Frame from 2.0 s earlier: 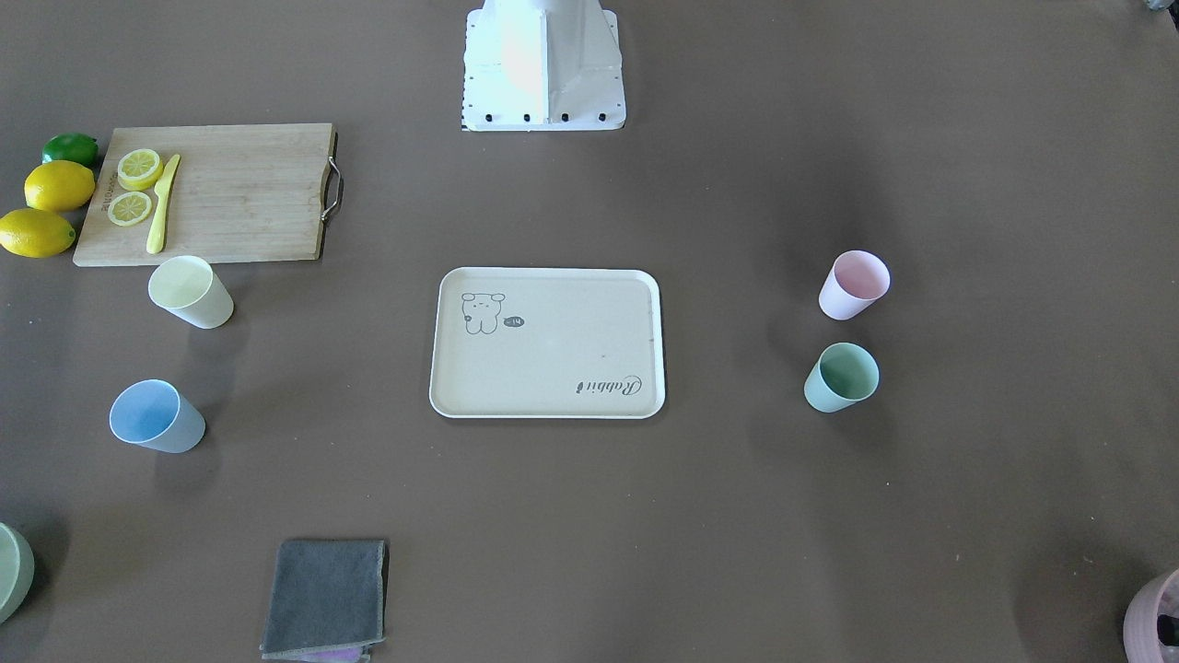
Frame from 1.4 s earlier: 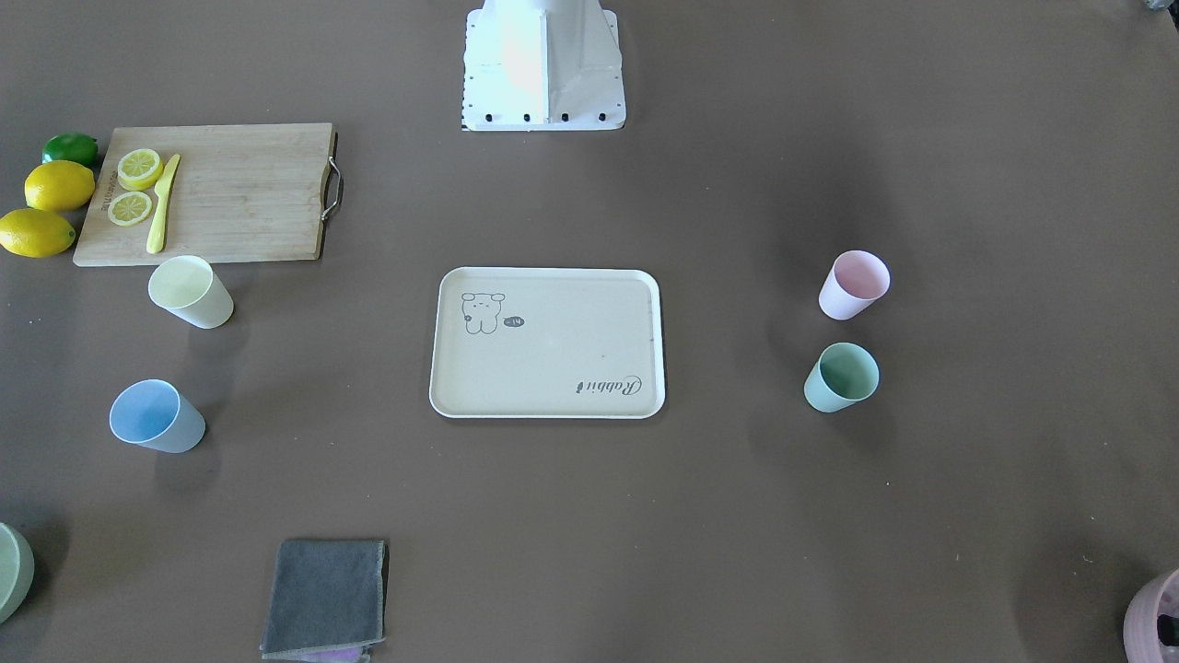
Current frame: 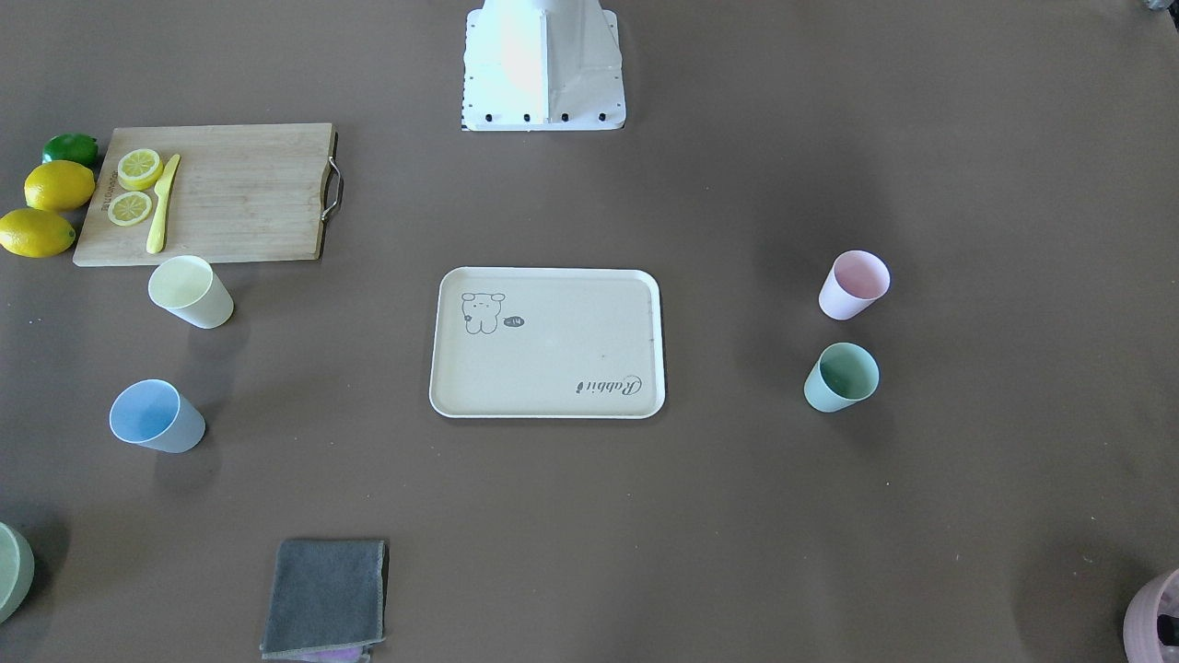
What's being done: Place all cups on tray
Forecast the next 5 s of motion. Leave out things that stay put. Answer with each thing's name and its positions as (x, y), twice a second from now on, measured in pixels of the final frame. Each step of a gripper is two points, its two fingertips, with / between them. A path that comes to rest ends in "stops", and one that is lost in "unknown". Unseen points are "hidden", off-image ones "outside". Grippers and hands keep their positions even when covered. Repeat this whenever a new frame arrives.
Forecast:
pink cup: (853, 285) (853, 285) (853, 285) (853, 285) (853, 285) (834, 284) (810, 282) (752, 281) (688, 281) (629, 280) (633, 282)
robot's left gripper: outside outside (1079, 321)/(1009, 303) (944, 309)/(884, 296) (912, 301)/(857, 287) (870, 295)/(859, 292) (839, 290)/(838, 289) (735, 288)/(734, 288) (661, 277)/(659, 277) (656, 283)/(654, 283) (679, 274)/(628, 268)
robot's right gripper: outside outside outside (12, 333)/outside stops

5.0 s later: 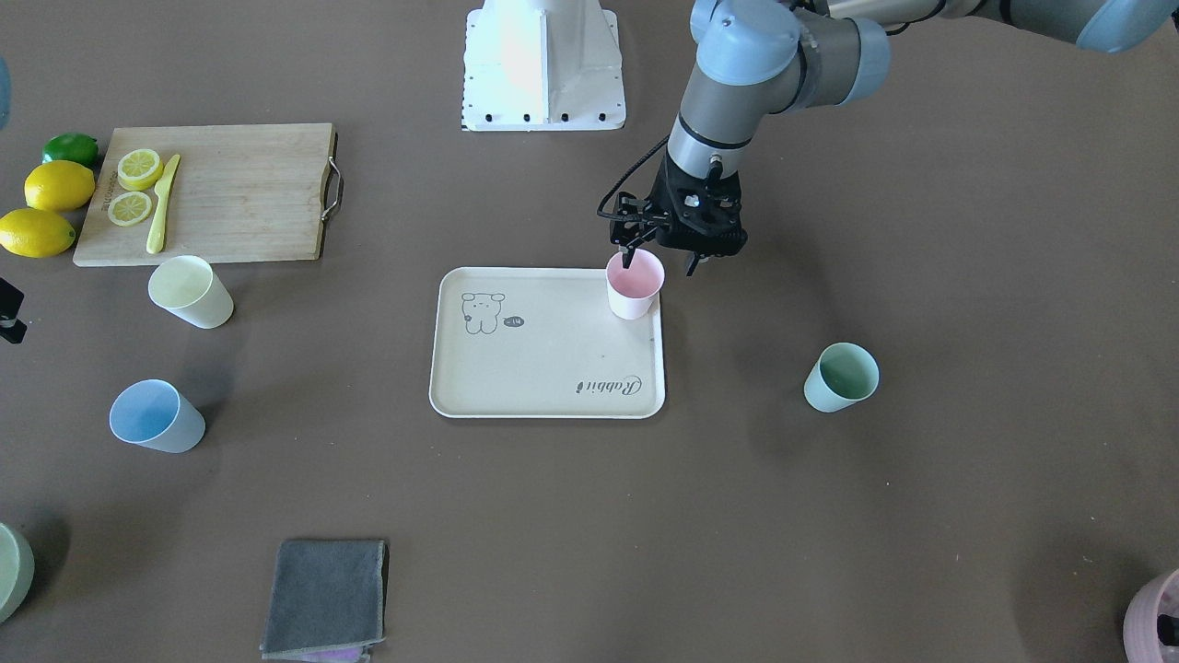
blue cup: (157, 416) (155, 415) (154, 413) (182, 410) (242, 406) (303, 402) (422, 366) (444, 358) (449, 354) stops
robot's left gripper: (683, 274)/(631, 267) (835, 281)/(763, 269) (907, 287)/(833, 272) (910, 287)/(836, 272) (914, 288)/(841, 274) (992, 306)/(914, 291) (1050, 335)/(969, 319) (1052, 338)/(972, 323) (1047, 348)/(968, 334) (979, 353)/(907, 340) (927, 372)/(863, 361)
robot's right gripper: (18, 336)/outside (76, 373)/outside (133, 395)/(67, 399) (124, 398)/(113, 399) (152, 409)/(149, 409) (268, 395)/(265, 395) (398, 357)/(395, 357) (442, 339)/(431, 338) (440, 352)/(375, 347) (325, 325)/(246, 324) (165, 304)/(80, 309)

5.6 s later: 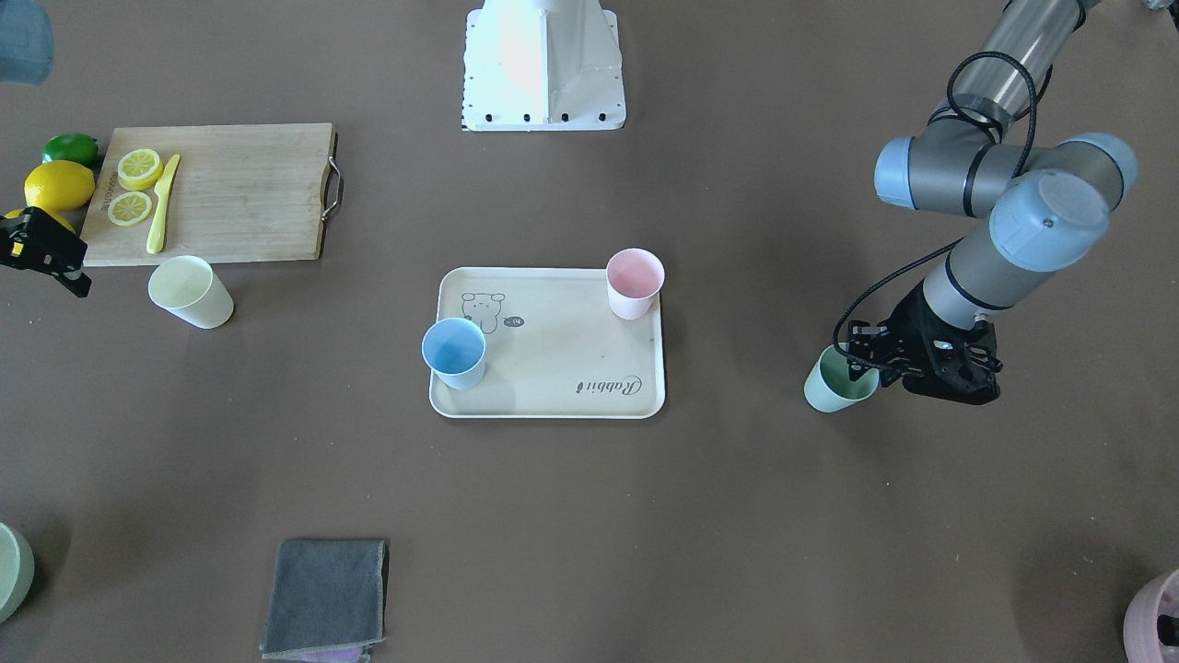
green cup: (842, 378) (807, 379) (744, 371) (676, 361) (634, 355) stops
pale yellow cup: (190, 291) (190, 291) (190, 291) (190, 291) (190, 291) (190, 291) (190, 291) (190, 291) (216, 293) (309, 284) (419, 272)
robot's left gripper: (883, 381)/(851, 375) (840, 383)/(838, 382) (750, 374)/(748, 373) (668, 355)/(666, 354) (664, 356)/(652, 355) (758, 374)/(689, 363) (909, 404)/(832, 387) (923, 406)/(844, 389) (925, 407)/(846, 390) (1021, 423)/(935, 402) (1138, 446)/(1047, 422)
robot's right gripper: (84, 290)/outside (11, 269)/outside outside outside outside (47, 265)/outside (151, 277)/(86, 276) (178, 287)/(139, 286) (185, 289)/(183, 289) (274, 290)/(272, 289) (418, 257)/(416, 256)

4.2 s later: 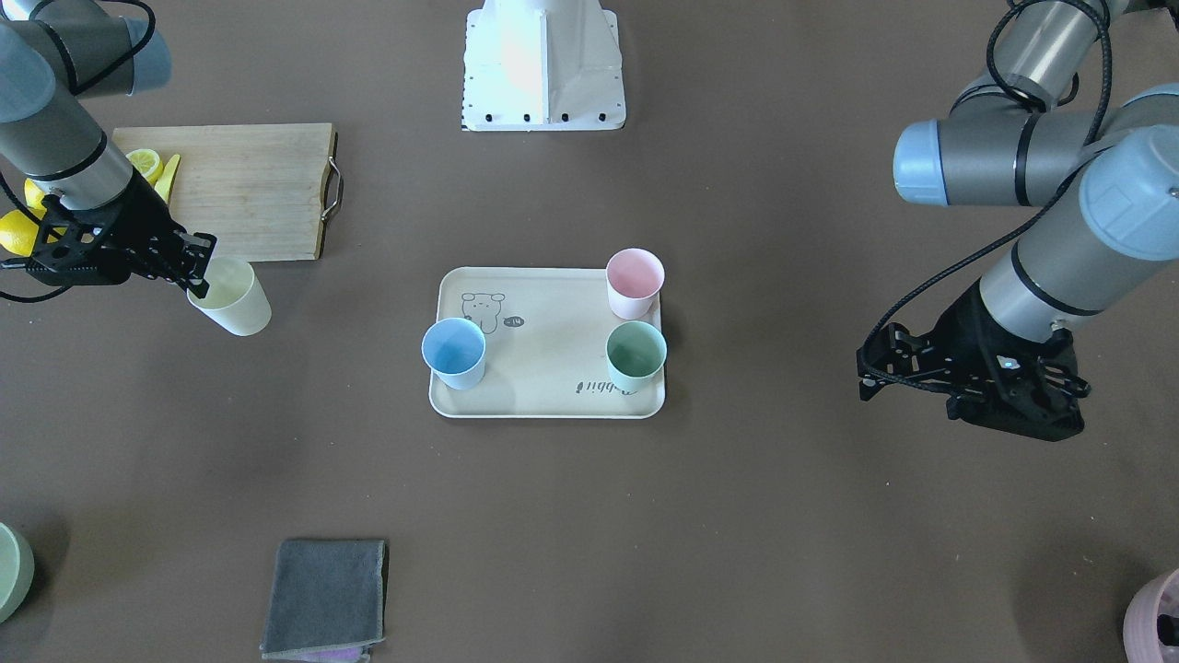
pale yellow cup: (228, 295) (356, 277) (437, 273) (487, 278) stops
robot's left gripper: (945, 411)/(865, 394) (1078, 433)/(989, 410) (1146, 447)/(1054, 422) (1148, 444)/(1057, 420) (1162, 435)/(1072, 412) outside outside outside outside outside outside
robot's right gripper: (204, 293)/(202, 293) (329, 281)/(327, 281) (454, 254)/(452, 253) (469, 270)/(467, 269) (469, 284)/(428, 279) (299, 345)/(217, 343) outside outside outside outside outside

